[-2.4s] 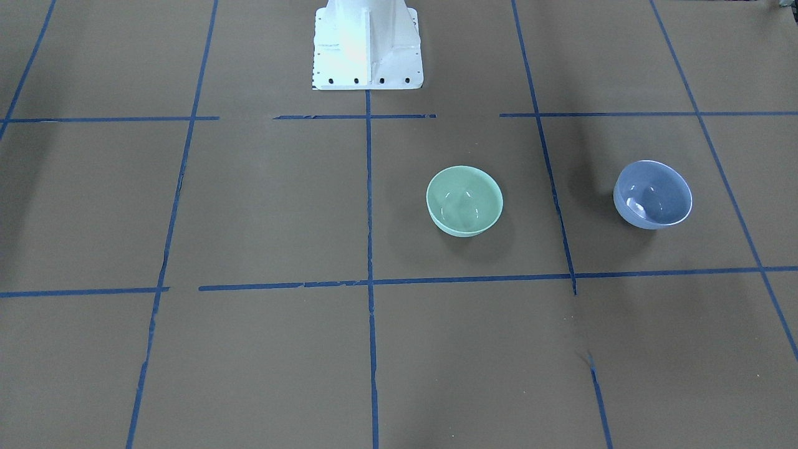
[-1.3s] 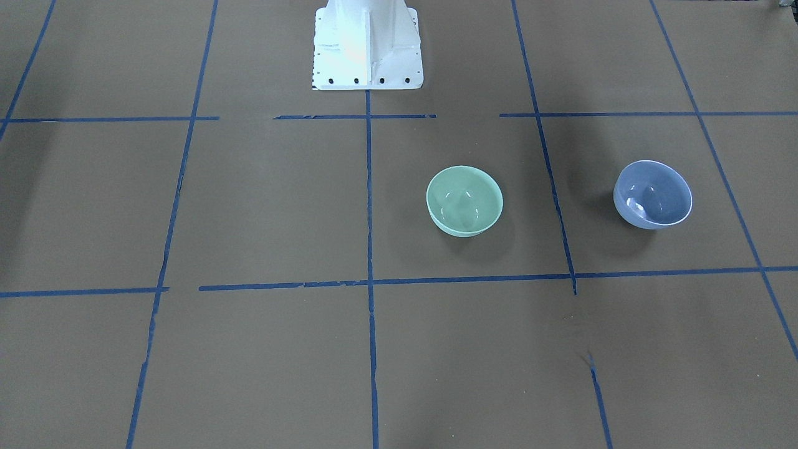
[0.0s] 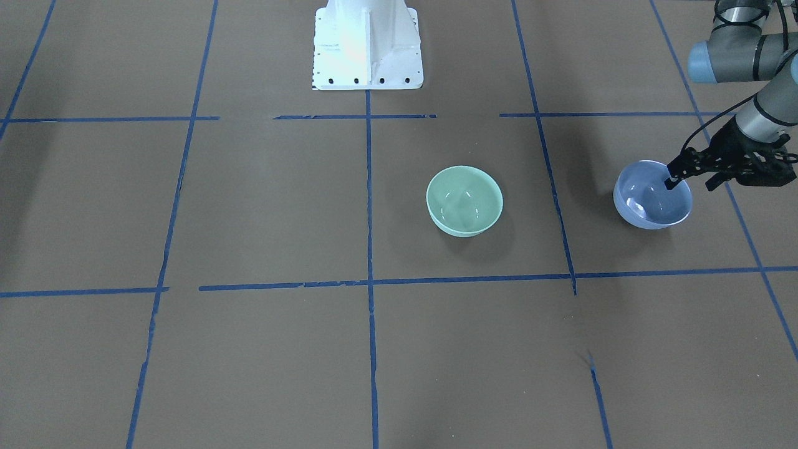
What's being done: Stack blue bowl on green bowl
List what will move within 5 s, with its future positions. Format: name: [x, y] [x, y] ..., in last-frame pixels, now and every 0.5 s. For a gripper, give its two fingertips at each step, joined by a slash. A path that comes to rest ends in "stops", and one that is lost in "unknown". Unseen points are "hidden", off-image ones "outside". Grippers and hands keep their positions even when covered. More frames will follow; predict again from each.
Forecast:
blue bowl: [652, 195] [655, 177] [657, 160] [665, 139] [666, 123] [611, 125] [520, 146] [494, 162] [469, 178] [468, 188] [466, 197]
robot's left gripper: [705, 187]/[666, 185] [690, 191]/[661, 190] [676, 183]/[674, 183] [697, 146]/[695, 146] [730, 120]/[727, 119] [645, 121]/[643, 120] [543, 151]/[541, 151] [507, 175]/[505, 175] [501, 176]/[499, 176] [503, 176]/[500, 176] [515, 175]/[487, 175]

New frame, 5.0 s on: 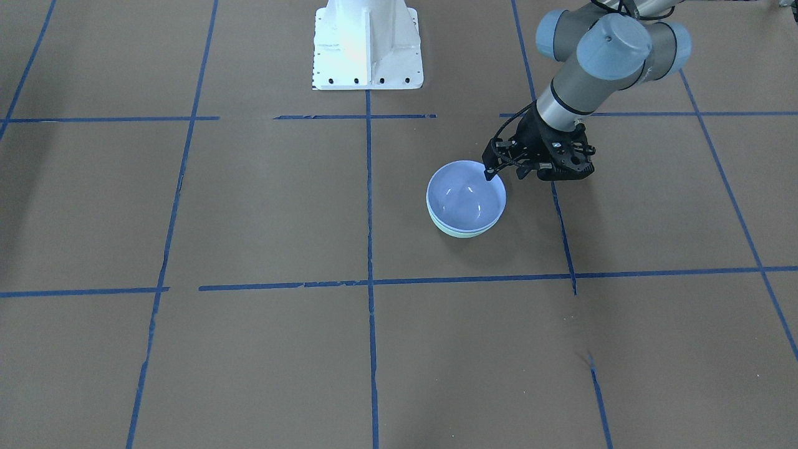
robot's left gripper: [515, 175]/[487, 175] [561, 181]/[518, 178] [691, 199]/[641, 190] outside/[775, 186] outside outside outside stops

